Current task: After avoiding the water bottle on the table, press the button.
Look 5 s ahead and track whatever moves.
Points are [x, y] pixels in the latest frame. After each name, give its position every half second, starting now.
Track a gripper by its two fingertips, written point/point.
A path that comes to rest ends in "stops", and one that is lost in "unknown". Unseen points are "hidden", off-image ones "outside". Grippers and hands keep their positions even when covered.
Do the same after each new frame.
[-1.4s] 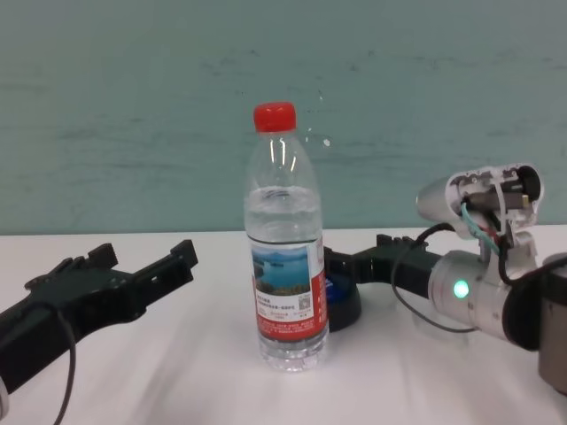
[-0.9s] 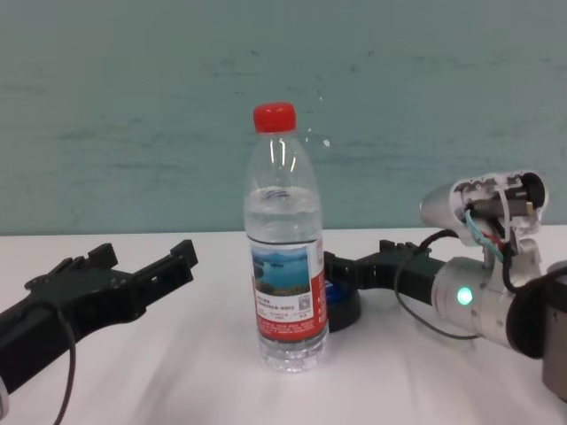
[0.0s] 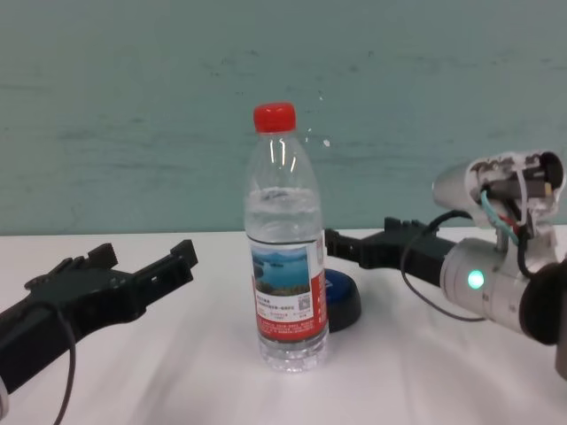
robot's right gripper: [319, 232]/[376, 224] [330, 213]/[389, 205] [346, 203]/[407, 195] [350, 196]/[415, 188] [346, 200]/[416, 190] [339, 215]/[413, 203] [339, 227]/[414, 213] [335, 233]/[412, 220] [329, 236]/[407, 223] [324, 239]/[404, 226] [321, 244]/[402, 231]

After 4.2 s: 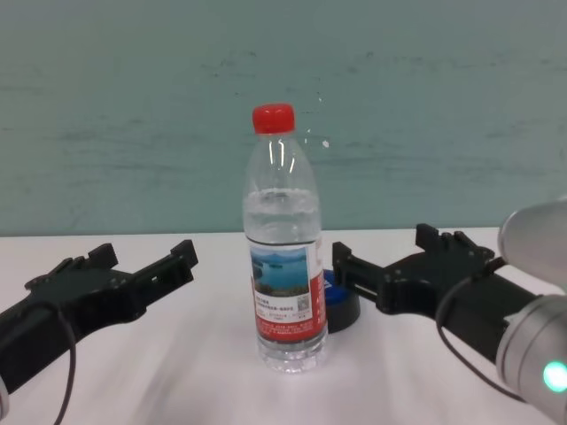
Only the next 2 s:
robot's right gripper: [327, 237]/[406, 224] [323, 241]/[403, 228] [319, 246]/[400, 233] [315, 253]/[396, 240] [314, 259]/[396, 246]

